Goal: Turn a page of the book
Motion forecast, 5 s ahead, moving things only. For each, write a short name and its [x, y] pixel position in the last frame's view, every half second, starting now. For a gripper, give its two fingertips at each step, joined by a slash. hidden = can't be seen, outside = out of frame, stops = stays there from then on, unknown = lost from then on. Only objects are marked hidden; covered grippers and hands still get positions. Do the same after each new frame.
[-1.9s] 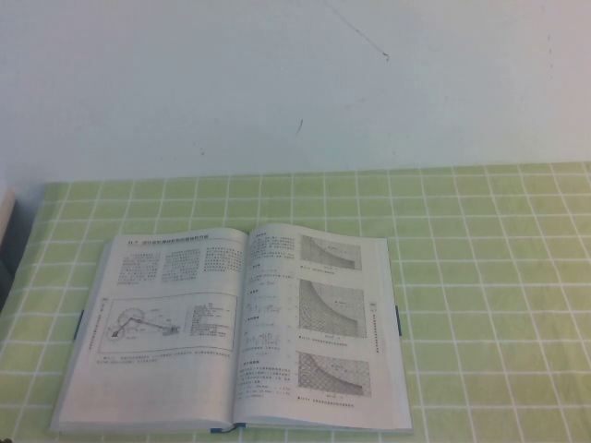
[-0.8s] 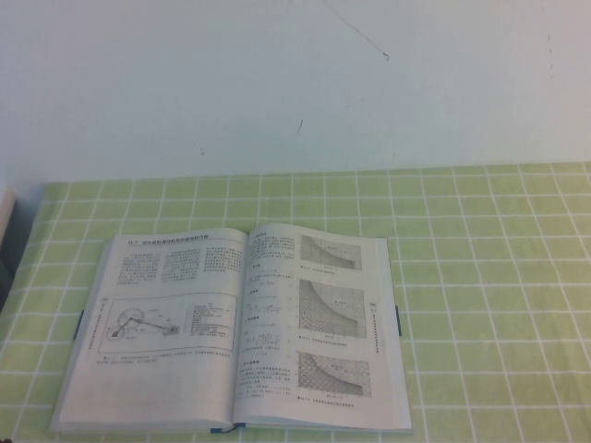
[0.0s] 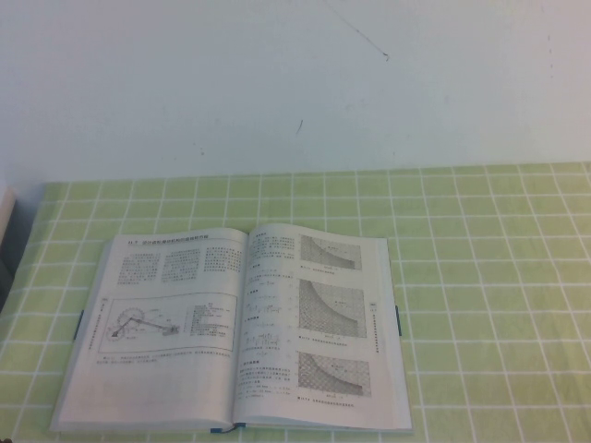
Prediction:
robot's left gripper: outside outside outside outside [38, 439]/[38, 439] [54, 427]/[54, 427] [71, 412]/[71, 412] [88, 396]/[88, 396] [104, 380]/[104, 380] [119, 365]/[119, 365] [132, 352]/[132, 352]
robot's right gripper: outside outside outside outside outside outside outside [577, 392]/outside [529, 375]/[544, 371] [481, 360]/[496, 357] [435, 348]/[451, 346]

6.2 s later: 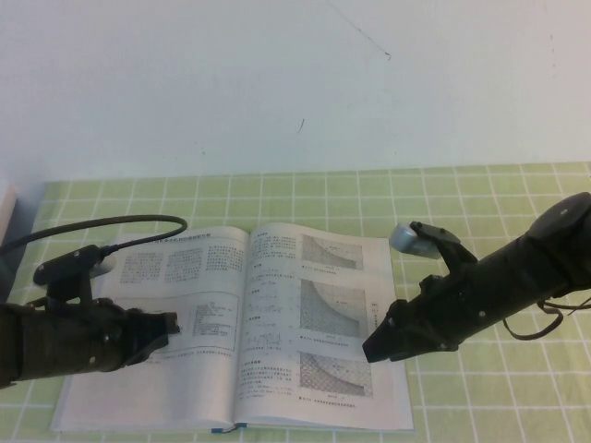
book page: [317, 326] [305, 316] [311, 320] [316, 324] [316, 325] [298, 314] [266, 299] [259, 286] [268, 277] [269, 273] [243, 278]
robot's left gripper: [157, 335]/[157, 335] [165, 335]/[165, 335] [166, 335]/[166, 335] [167, 335]/[167, 335] [167, 334]/[168, 334] [168, 334]/[168, 334] [170, 336]/[170, 336] [175, 336]/[175, 336] [178, 315]/[178, 315] [237, 379]/[237, 379] [283, 423]/[283, 423]
robot's right gripper: [346, 335]/[362, 339] [318, 339]/[334, 345] [297, 315]/[309, 322] [310, 332]/[324, 333] [368, 361]/[386, 358] [359, 357]/[381, 359] [280, 320]/[301, 326] [248, 290]/[264, 291] [230, 243]/[240, 251] [228, 236]/[238, 248] [228, 237]/[239, 249]

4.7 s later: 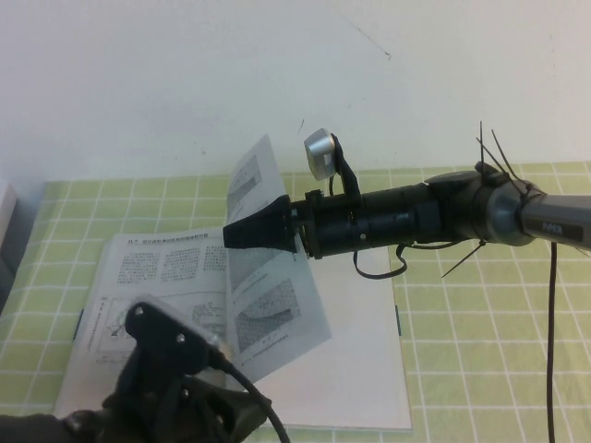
book page: [270, 272] [230, 281] [191, 289] [170, 300] [163, 319] stops
robot's left gripper: [262, 404]/[262, 404] [287, 398]/[287, 398] [251, 358]/[251, 358] [211, 308]/[211, 308] [264, 306]/[264, 306] [328, 412]/[328, 412] [181, 275]/[181, 275] [197, 327]/[197, 327] [196, 316]/[196, 316] [133, 290]/[133, 290] outside
robot's right gripper: [228, 236]/[238, 248] [226, 238]/[237, 251] [225, 240]/[235, 252] [232, 236]/[244, 242] [309, 159]/[310, 159] [413, 154]/[413, 154] [356, 232]/[356, 232] [332, 322]/[332, 322] [338, 316]/[338, 316] [405, 166]/[405, 166] [522, 105]/[523, 105]

